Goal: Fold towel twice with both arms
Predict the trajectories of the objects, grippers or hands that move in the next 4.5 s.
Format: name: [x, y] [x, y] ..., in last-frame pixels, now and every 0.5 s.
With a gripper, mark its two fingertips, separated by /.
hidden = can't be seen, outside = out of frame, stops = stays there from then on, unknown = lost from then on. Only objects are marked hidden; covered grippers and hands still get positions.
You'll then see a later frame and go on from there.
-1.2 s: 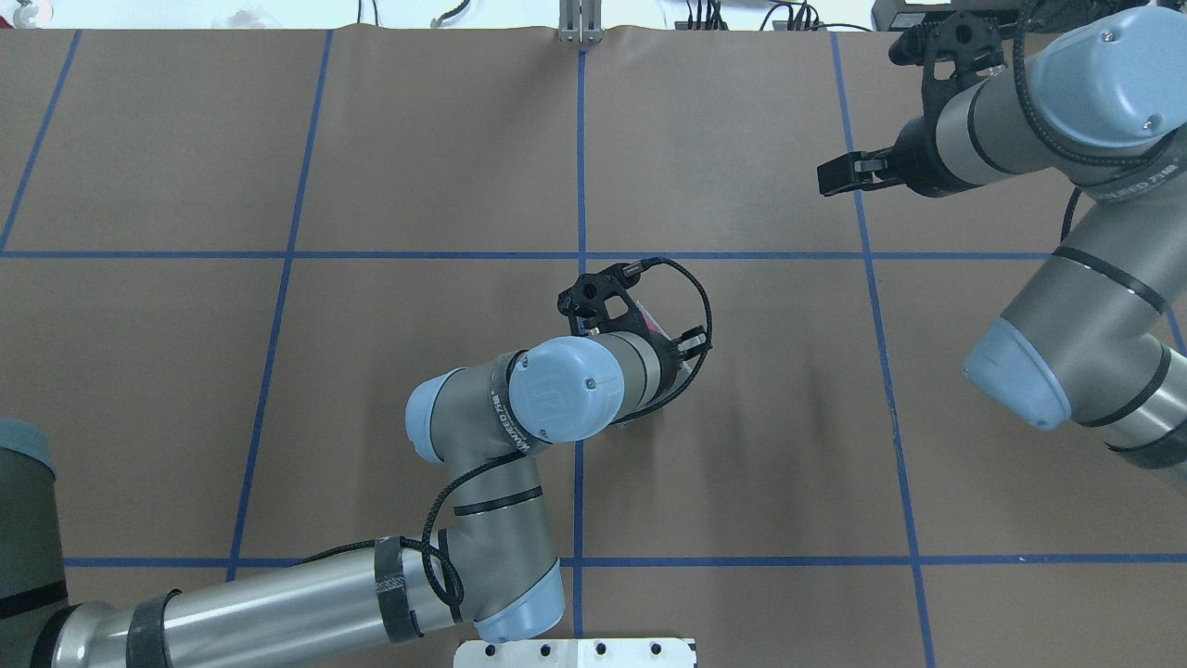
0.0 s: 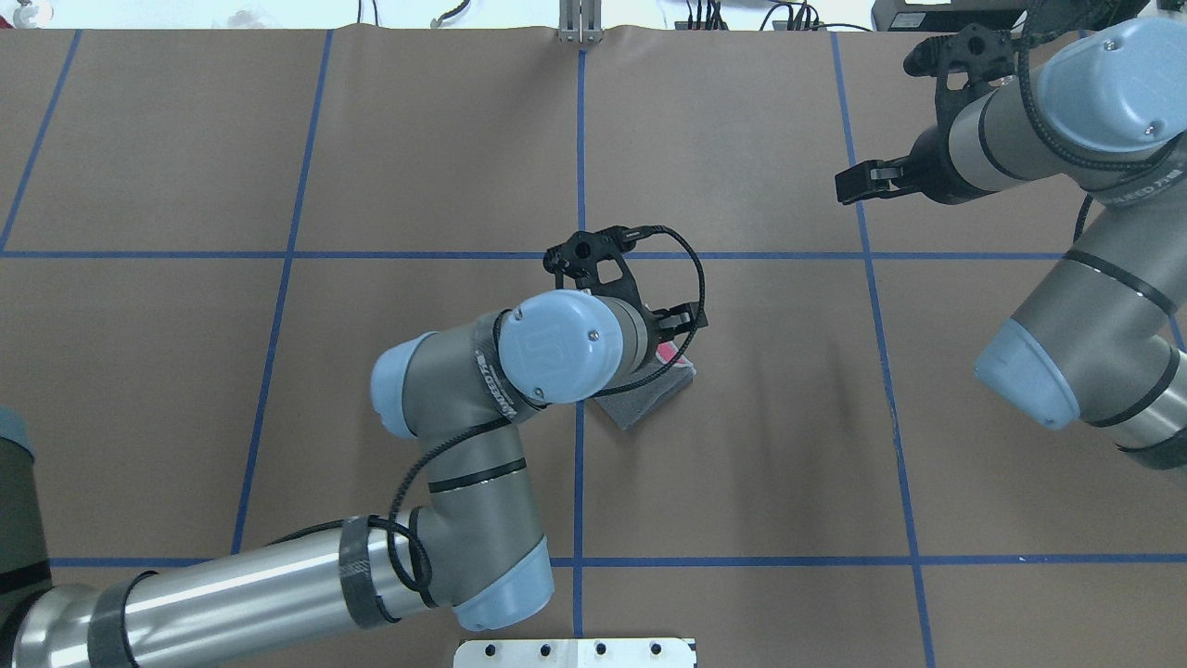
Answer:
robot's left gripper: [613, 341]/[684, 320] [440, 281]/[522, 283] [179, 195]/[265, 223] outside outside outside outside outside outside outside
robot's right gripper: [846, 196]/[922, 188] [961, 192]/[1037, 177] outside outside outside outside outside stops

